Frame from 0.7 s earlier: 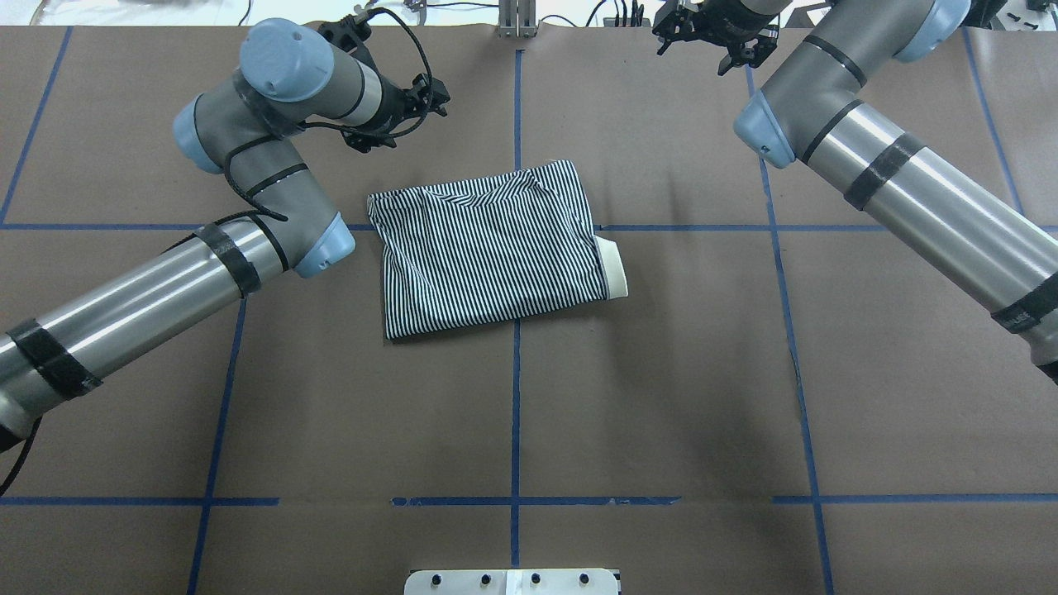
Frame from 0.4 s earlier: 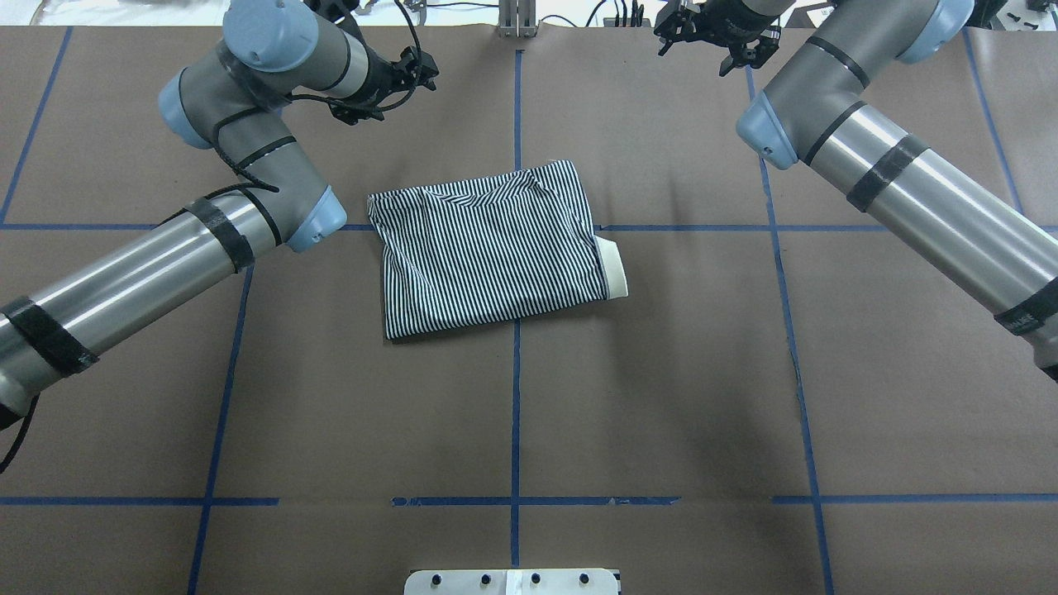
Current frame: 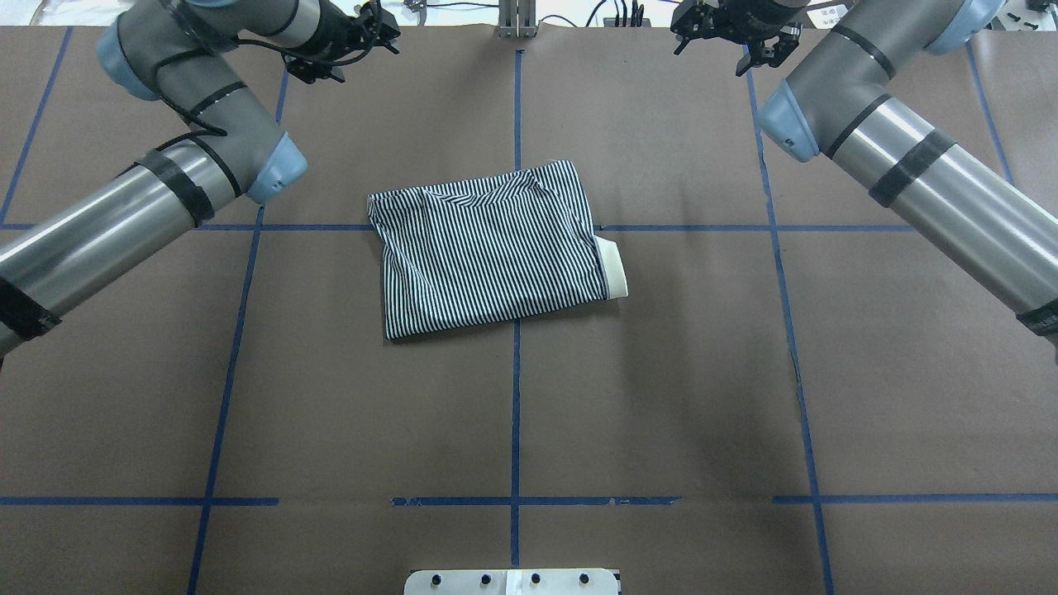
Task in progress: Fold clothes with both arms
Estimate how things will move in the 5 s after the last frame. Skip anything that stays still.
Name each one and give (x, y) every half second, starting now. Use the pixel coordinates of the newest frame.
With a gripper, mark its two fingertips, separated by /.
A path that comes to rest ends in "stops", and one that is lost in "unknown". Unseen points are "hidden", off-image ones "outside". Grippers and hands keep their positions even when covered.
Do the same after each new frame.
robot's left gripper: (340, 75)/(390, 49) (179, 45)/(237, 33) outside/(17, 51) outside outside outside outside outside outside outside outside
robot's right gripper: (682, 50)/(739, 69) (812, 49)/(876, 49) (1017, 109)/outside outside outside outside outside outside outside outside outside

